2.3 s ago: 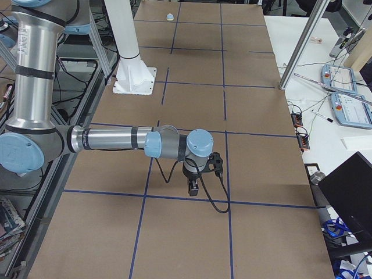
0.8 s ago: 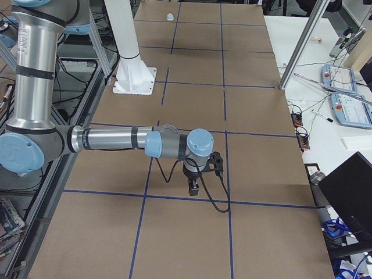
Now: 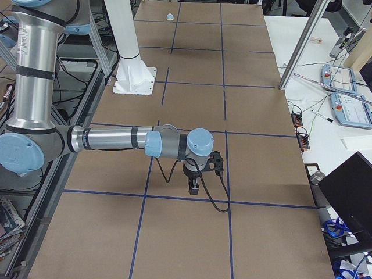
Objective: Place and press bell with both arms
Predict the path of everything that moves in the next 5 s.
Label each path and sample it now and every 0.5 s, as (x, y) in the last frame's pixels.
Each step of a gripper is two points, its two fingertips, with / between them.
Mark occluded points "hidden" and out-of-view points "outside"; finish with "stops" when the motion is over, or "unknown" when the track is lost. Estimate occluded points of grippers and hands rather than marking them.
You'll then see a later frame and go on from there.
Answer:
small blue and white bell: (170, 17) (170, 17) (170, 17) (170, 17) (170, 17) (170, 17) (170, 17) (170, 17) (170, 18) (174, 20) (178, 22)
robot's left gripper: outside outside/(193, 1) (187, 6)/(185, 11) (180, 13)/(178, 17) (174, 13)/(173, 17) (171, 15)/(169, 19) (169, 17)/(168, 21) (169, 17)/(168, 21) (170, 18)/(168, 22) (170, 19)/(169, 22) (175, 23)/(174, 24)
robot's right gripper: (189, 171)/(191, 191) (189, 170)/(192, 190) (187, 172)/(189, 192) (189, 170)/(192, 190) (190, 167)/(194, 186) (190, 164)/(194, 183) stops

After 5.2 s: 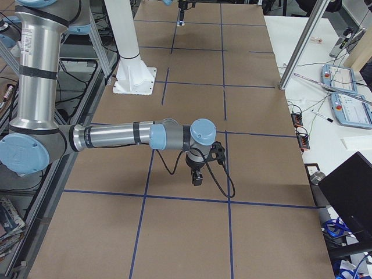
small blue and white bell: (180, 23) (195, 33) (205, 45) (207, 59) (209, 73) (211, 81) (211, 83) (211, 84) hidden hidden (211, 85)
robot's left gripper: (180, 26)/(180, 28) (194, 36)/(194, 37) (206, 49)/(207, 51) (213, 67)/(214, 71) (210, 78)/(211, 83) (209, 81)/(211, 86) (209, 82)/(211, 87) (212, 78)/(214, 86) (224, 63)/(228, 69) (224, 43)/(227, 46) (221, 31)/(225, 34)
robot's right gripper: (190, 163)/(194, 182) (190, 163)/(194, 182) (191, 162)/(195, 180) (191, 159)/(197, 177) (191, 157)/(196, 175) (191, 156)/(196, 174) (191, 156)/(196, 174) (191, 154)/(197, 172) (205, 127)/(209, 143) (211, 92)/(211, 106) (206, 73)/(203, 83)

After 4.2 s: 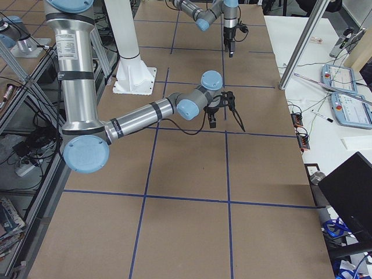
robot's left gripper: (226, 54)/(230, 59) (222, 36)/(226, 39) (220, 29)/(223, 31) (219, 28)/(221, 30) (219, 27)/(221, 30) (218, 26)/(221, 29) (217, 25)/(220, 28) (216, 26)/(219, 28) (216, 26)/(219, 29) (216, 19)/(216, 23) (211, 6)/(209, 10)
robot's right gripper: (210, 111)/(212, 126) (208, 80)/(207, 94) (207, 72)/(205, 78) (210, 74)/(210, 74) (212, 78)/(212, 78) (210, 80)/(210, 80) (209, 82)/(209, 82) (211, 81)/(211, 81) (214, 90)/(214, 90) (220, 115)/(220, 116) (213, 145)/(215, 161)

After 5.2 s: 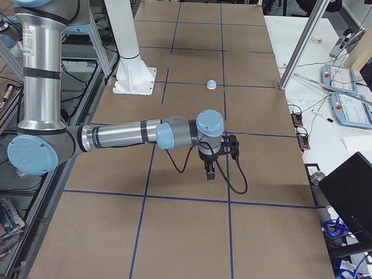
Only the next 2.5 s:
robot's left gripper: (209, 1)/(206, 6) outside/(199, 3) stops
robot's right gripper: (207, 156)/(210, 176) (198, 168)/(201, 188) (195, 171)/(198, 191) (188, 174)/(191, 194) (186, 176)/(188, 196) (185, 175)/(187, 196)

